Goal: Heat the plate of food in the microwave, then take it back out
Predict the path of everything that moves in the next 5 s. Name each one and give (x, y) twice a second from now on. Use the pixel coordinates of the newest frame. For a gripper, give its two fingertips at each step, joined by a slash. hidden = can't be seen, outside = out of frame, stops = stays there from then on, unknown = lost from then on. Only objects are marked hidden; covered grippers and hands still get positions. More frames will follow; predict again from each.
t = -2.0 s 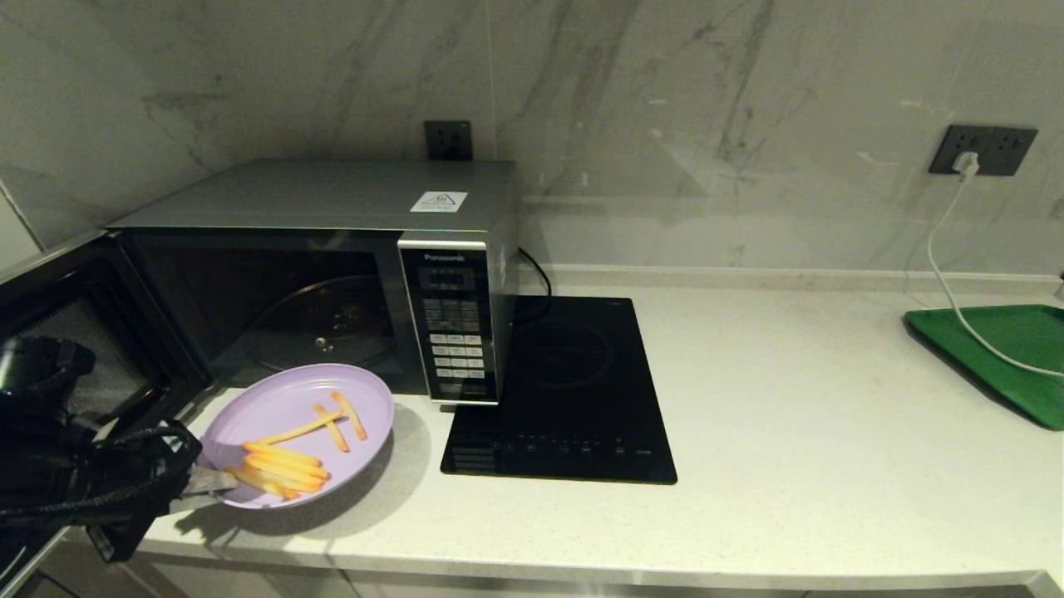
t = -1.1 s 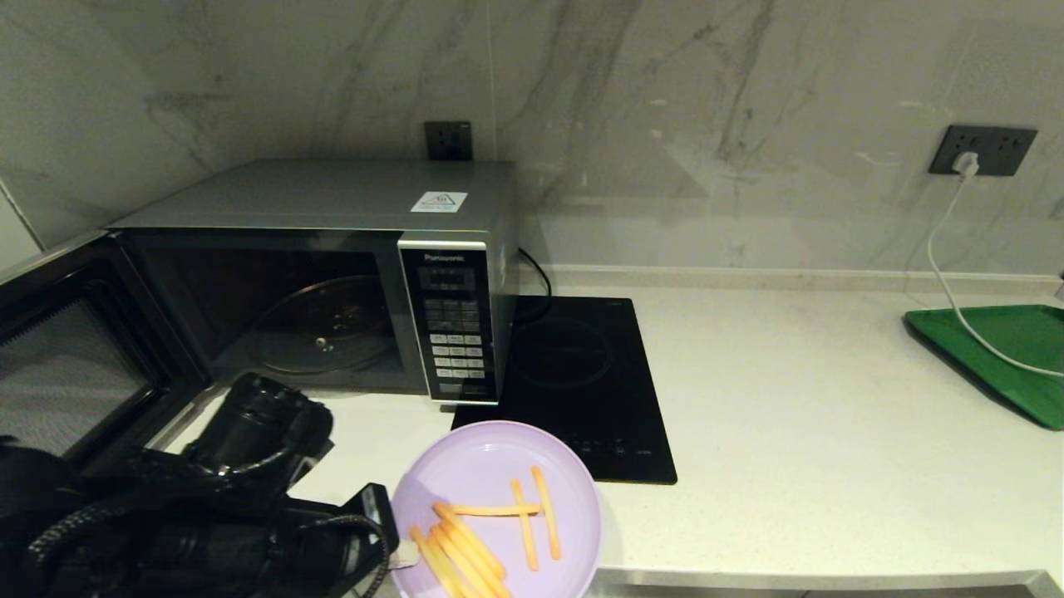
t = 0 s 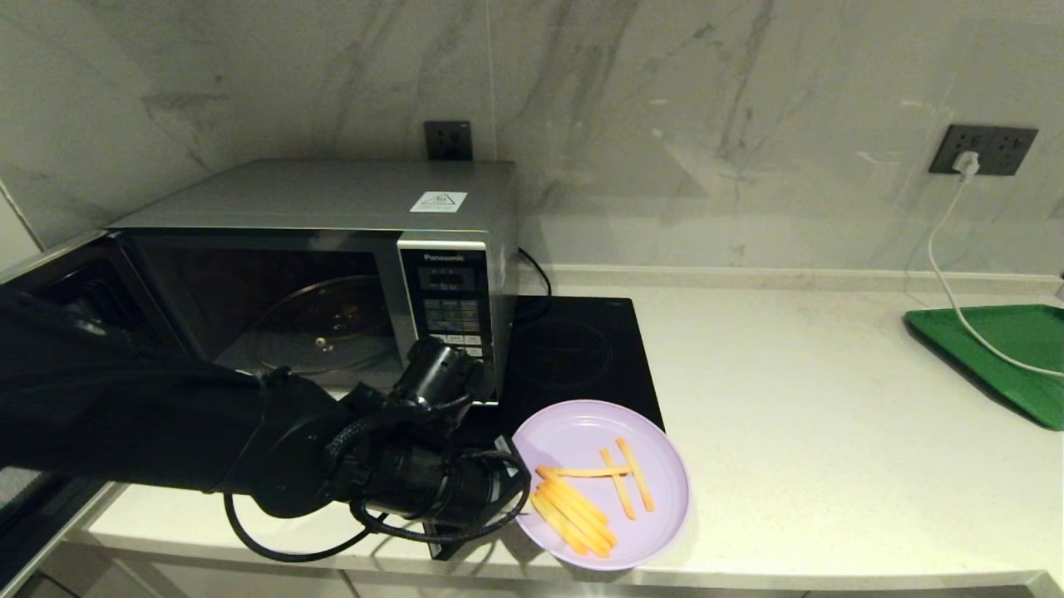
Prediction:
robot's left gripper: (522, 501)/(527, 497) (520, 494)/(524, 490) (517, 489)/(522, 485) (525, 480)/(529, 477) (528, 482)/(532, 478) (531, 484)/(536, 480) (528, 491)/(541, 480) (505, 496)/(550, 456) (460, 483)/(516, 429) (351, 447)/(385, 414) (28, 375)/(31, 373)

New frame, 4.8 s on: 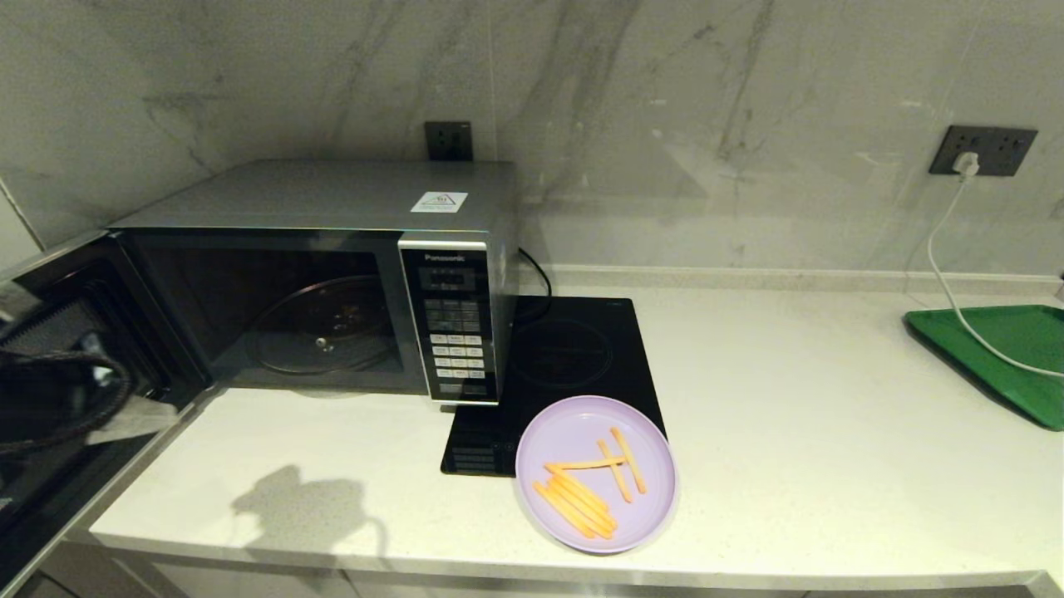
silver and black microwave door: (60, 395) (60, 395) (60, 395) (60, 395) (61, 397) (62, 401) (66, 408) (89, 412) (174, 388) (233, 359) (255, 338)
robot's left gripper: (174, 403)/(176, 401) outside outside outside outside outside outside outside (41, 393)/(44, 391) (104, 430)/(106, 428) (205, 346)/(207, 345)

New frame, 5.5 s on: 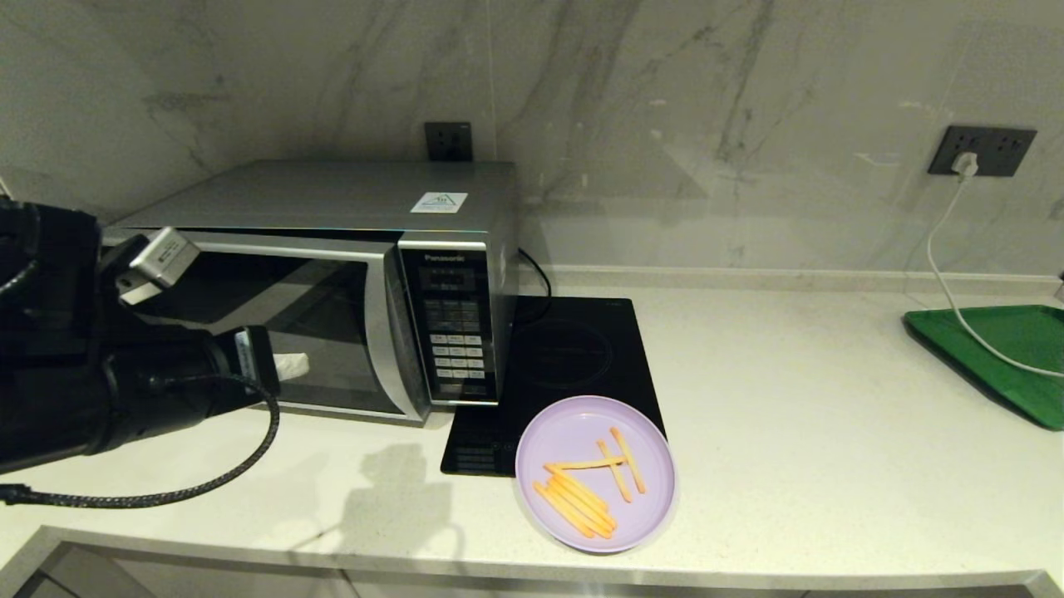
robot's left gripper: (298, 349)/(300, 349) (340, 321)/(342, 320) (358, 318)/(360, 318) (369, 321)/(370, 321) (378, 318)/(380, 317) (381, 320)/(382, 319) (380, 310)/(382, 310) (375, 313)/(377, 313) (324, 328)/(326, 328) (110, 389)/(113, 389) outside

